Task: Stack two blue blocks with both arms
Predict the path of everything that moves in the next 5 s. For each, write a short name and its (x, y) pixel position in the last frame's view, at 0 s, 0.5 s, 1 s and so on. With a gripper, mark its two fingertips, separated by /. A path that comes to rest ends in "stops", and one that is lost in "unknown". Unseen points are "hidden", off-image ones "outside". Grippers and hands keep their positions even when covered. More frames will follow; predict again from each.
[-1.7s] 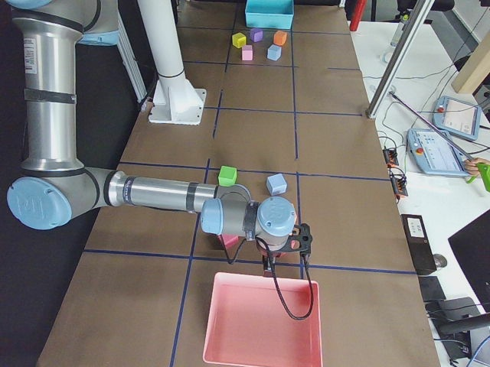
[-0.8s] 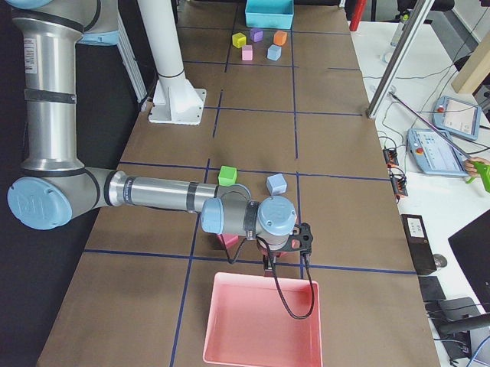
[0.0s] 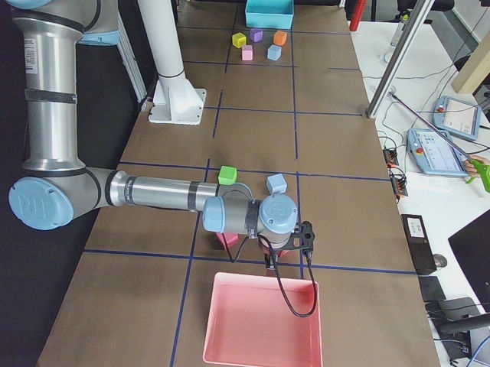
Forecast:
light blue block: (276, 184) (276, 184) (276, 184) (276, 184) (276, 184) (276, 184) (276, 184) (276, 184) (278, 180) (283, 168) (285, 136)
robot's right gripper: (270, 239)/(270, 267) (278, 230)/(280, 258) (296, 183)/(302, 208) (291, 161)/(295, 182) (282, 161)/(286, 180) (274, 169)/(279, 186) (269, 174)/(275, 191) (272, 175)/(277, 191) (276, 175)/(280, 188) (283, 162)/(286, 172) (286, 130)/(288, 139)

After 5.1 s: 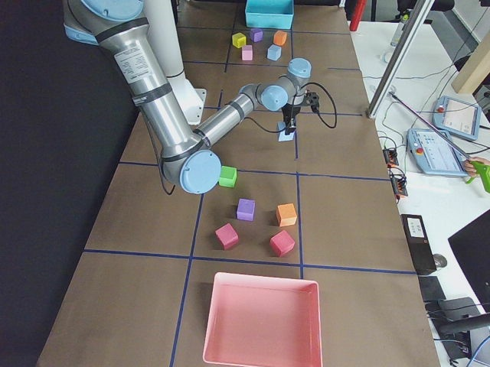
light blue block: (286, 131) (279, 118) (273, 104) stops
robot's left gripper: outside outside outside outside outside outside (284, 2)/(280, 8) (282, 24)/(277, 29) (278, 42)/(274, 49) (277, 46)/(272, 52) (276, 47)/(271, 53)
robot's right gripper: (285, 125)/(287, 134) (278, 103)/(278, 110) (274, 100)/(274, 106) (273, 100)/(273, 107) (274, 93)/(274, 105) (285, 78)/(284, 91) (292, 75)/(292, 89) (303, 97)/(307, 113) (305, 115)/(313, 131) (306, 123)/(315, 140) (306, 125)/(315, 142)

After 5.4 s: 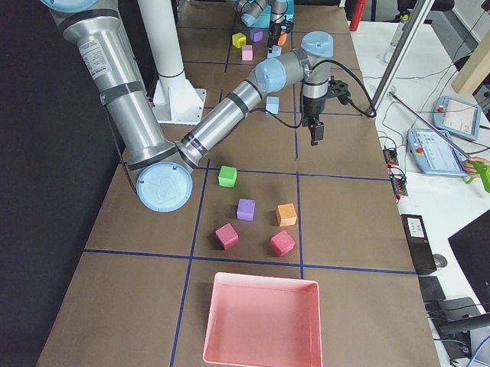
light blue block: (274, 53) (274, 51) (275, 49) (281, 45) (282, 60) (281, 76) (278, 87) (276, 92) stops
robot's left gripper: (274, 48)/(269, 54) (274, 50)/(270, 55) (274, 47)/(271, 50) (280, 42)/(277, 46) (280, 59)/(279, 63) (279, 75)/(280, 80) (276, 85)/(276, 90) (273, 89)/(273, 94) (274, 91)/(274, 97) (275, 89)/(274, 98) (274, 84)/(274, 93)
robot's right gripper: (306, 127)/(314, 145) (303, 132)/(311, 151) (296, 148)/(302, 169) (286, 170)/(290, 193) (269, 199)/(272, 224) (255, 220)/(257, 246) stops

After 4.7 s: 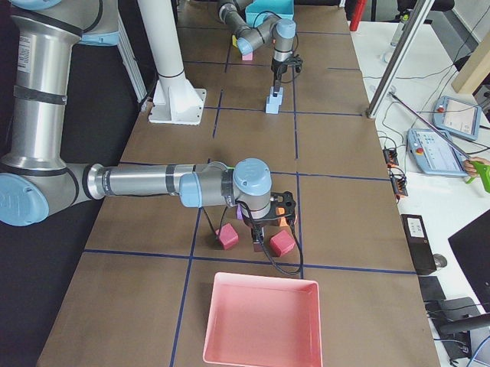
robot's left gripper: (275, 87)/(274, 97) (274, 79)/(273, 88) (271, 55)/(270, 64) (282, 26)/(280, 34) outside/(278, 6) outside outside stops
robot's right gripper: (257, 220)/(259, 246) (257, 220)/(259, 246) (254, 227)/(254, 254) stops

